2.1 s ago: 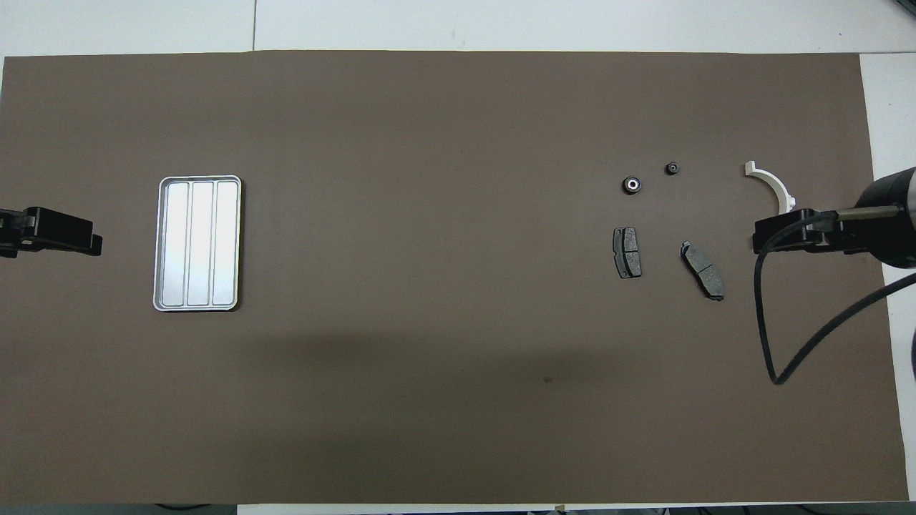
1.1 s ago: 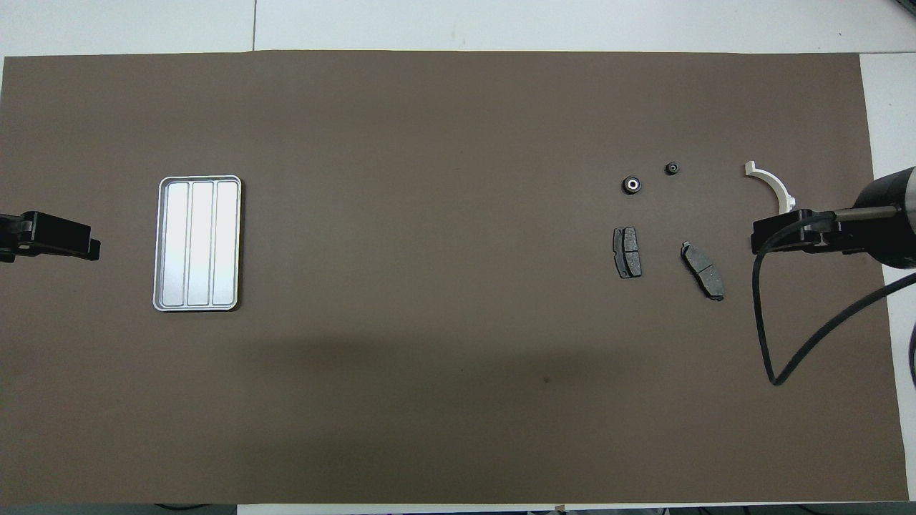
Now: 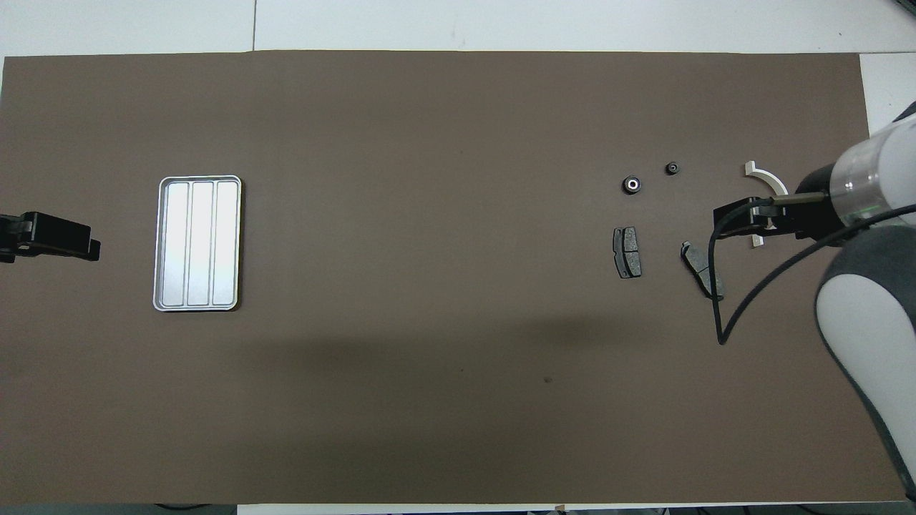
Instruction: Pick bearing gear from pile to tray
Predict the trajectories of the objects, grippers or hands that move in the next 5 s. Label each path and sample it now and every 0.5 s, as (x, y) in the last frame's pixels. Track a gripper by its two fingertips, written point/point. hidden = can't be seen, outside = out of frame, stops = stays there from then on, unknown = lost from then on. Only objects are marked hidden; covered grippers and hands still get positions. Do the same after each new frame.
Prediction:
robot's left gripper: (89, 250)/(8, 253) (89, 250)/(8, 253) (89, 250)/(8, 253) (89, 250)/(8, 253) (90, 253)/(9, 256) (88, 255)/(8, 258) (90, 251)/(9, 254) (67, 246)/outside (62, 245)/outside stops
robot's right gripper: (787, 227)/(715, 227) (711, 203)/(654, 202) (675, 193)/(624, 192) (655, 194)/(611, 188) (648, 192)/(616, 187) (641, 189)/(623, 186) (652, 188)/(633, 185) (576, 211)/(555, 203) (467, 249)/(451, 236) (418, 267)/(404, 254) (422, 266)/(409, 254)

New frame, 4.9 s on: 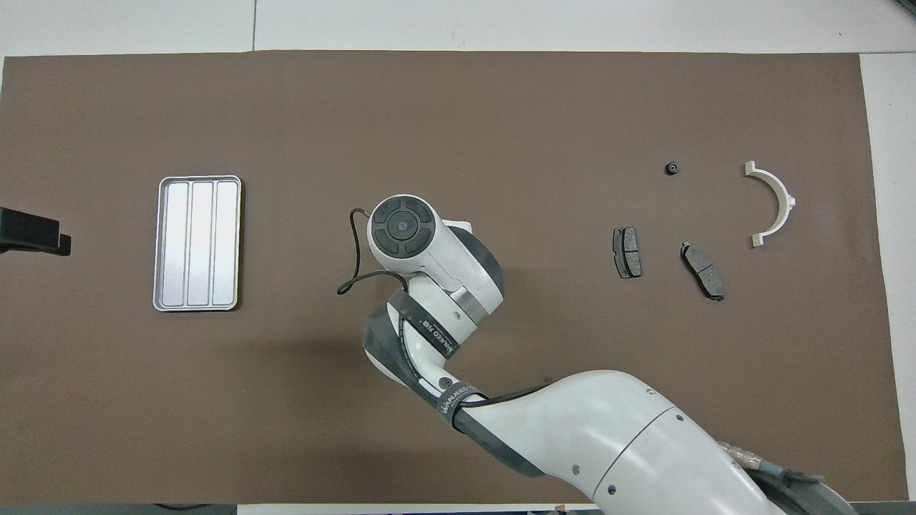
robot's left gripper: (59, 245)/outside (52, 243)/outside (139, 237)/(55, 249) (405, 266)/(332, 279) (441, 246)/(383, 258) (453, 247)/(401, 257) (443, 236)/(393, 247) (446, 245)/(397, 255) (445, 253)/(397, 262) stops
robot's right gripper: (421, 266)/(408, 254) (435, 266)/(418, 250) (578, 194)/(527, 171) (697, 160)/(641, 145) (704, 176)/(655, 160) (698, 180)/(652, 164) (687, 174)/(657, 163) (680, 169)/(665, 164) (679, 170)/(668, 166) (698, 174)/(683, 171) (677, 183)/(660, 180)

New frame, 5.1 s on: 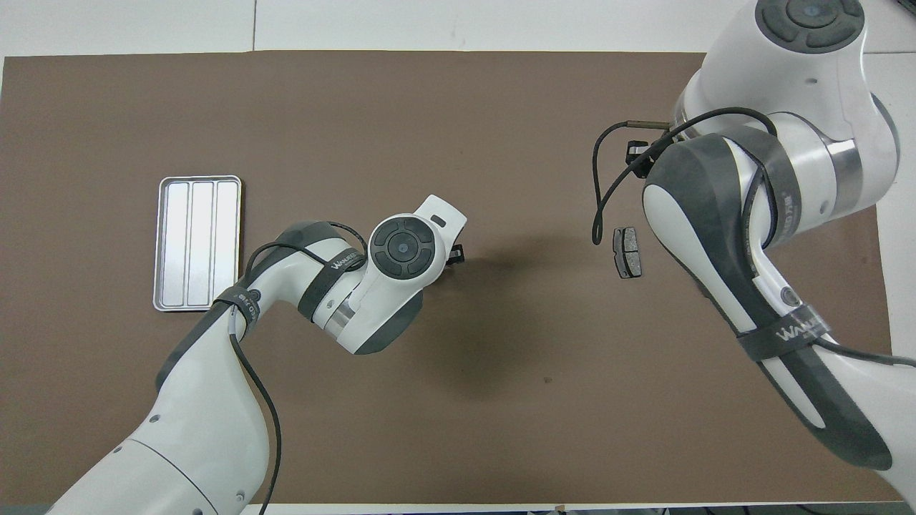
larger black bearing gear: hidden hidden (262, 197) (172, 214) (170, 254) (190, 271) (198, 268) (202, 269) (202, 269) hidden hidden
robot's left gripper: (442, 256)/(398, 264) (422, 239)/(404, 243) (278, 192)/(257, 195) (156, 215)/(135, 215) (178, 259)/(158, 259) (196, 265)/(177, 265) (204, 262)/(186, 262) (211, 264)/(185, 264) (251, 230)/(196, 234) (392, 238)/(335, 245) (439, 251)/(388, 259)
robot's right gripper: (669, 184)/(653, 182) (659, 188)/(643, 186) (652, 191)/(636, 188) (555, 224)/(540, 217) (485, 252)/(472, 244) (445, 270)/(434, 262) (433, 269)/(423, 261) (444, 274)/(417, 254) (486, 239)/(444, 208) (585, 187)/(533, 168) (648, 172)/(592, 161)

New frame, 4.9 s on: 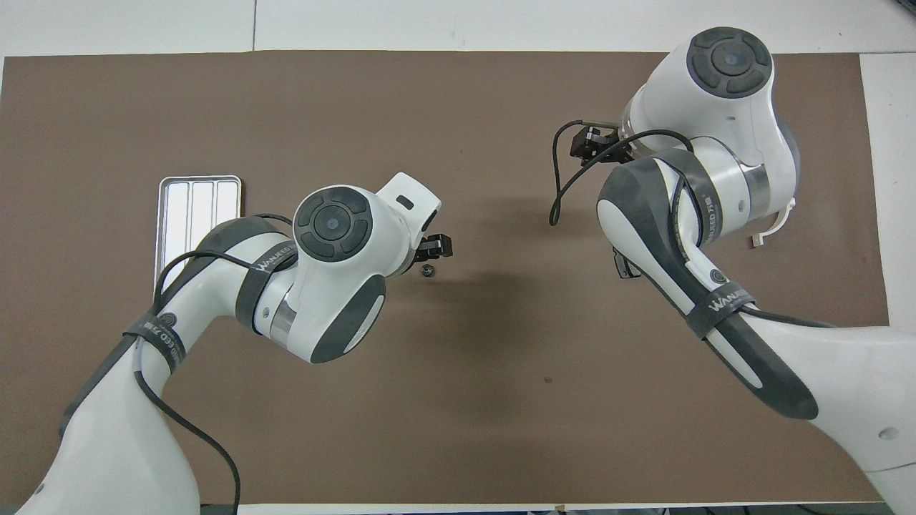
smaller black bearing gear: (428, 270) (428, 270) hidden hidden hidden hidden hidden hidden hidden (199, 222) (199, 222)
robot's left gripper: (431, 249)/(377, 256) (443, 252)/(394, 260) (440, 264)/(396, 272) (430, 269)/(413, 272) (389, 249)/(377, 252) (173, 225)/(158, 225) (181, 220)/(167, 221) (192, 213)/(179, 213) (197, 216)/(185, 217) (202, 222)/(190, 223) (179, 190)/(127, 193)
robot's right gripper: (640, 172)/(585, 160) (662, 170)/(606, 160) (694, 160)/(635, 156) (738, 157)/(675, 157) (811, 200)/(736, 200) (831, 239)/(751, 238) (822, 243)/(744, 242) (819, 252)/(741, 249) (823, 251)/(744, 247) (832, 249)/(752, 246) (833, 249)/(752, 246)

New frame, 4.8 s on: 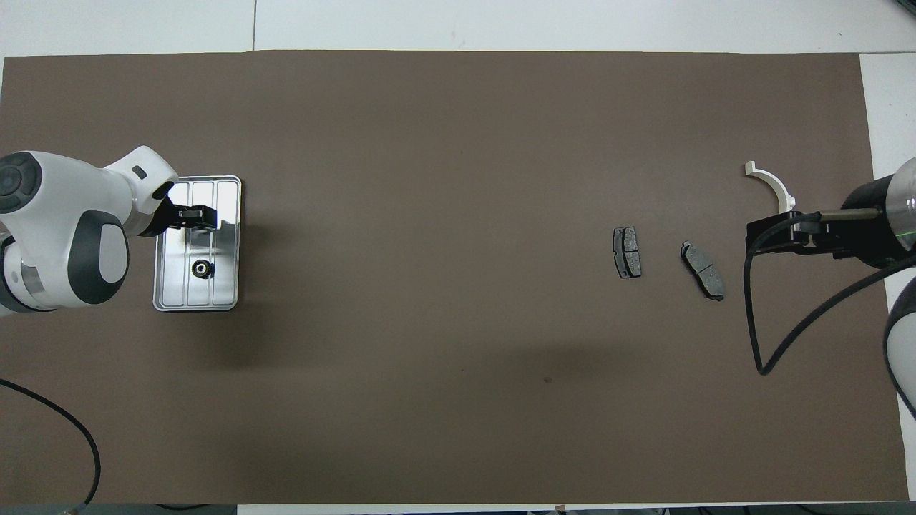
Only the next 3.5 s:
robot's left gripper: (208, 219)/(176, 220) (86, 146)/(13, 152) (48, 159)/outside (67, 208)/outside (78, 220)/outside (65, 234)/outside (78, 244)/outside (79, 246)/outside

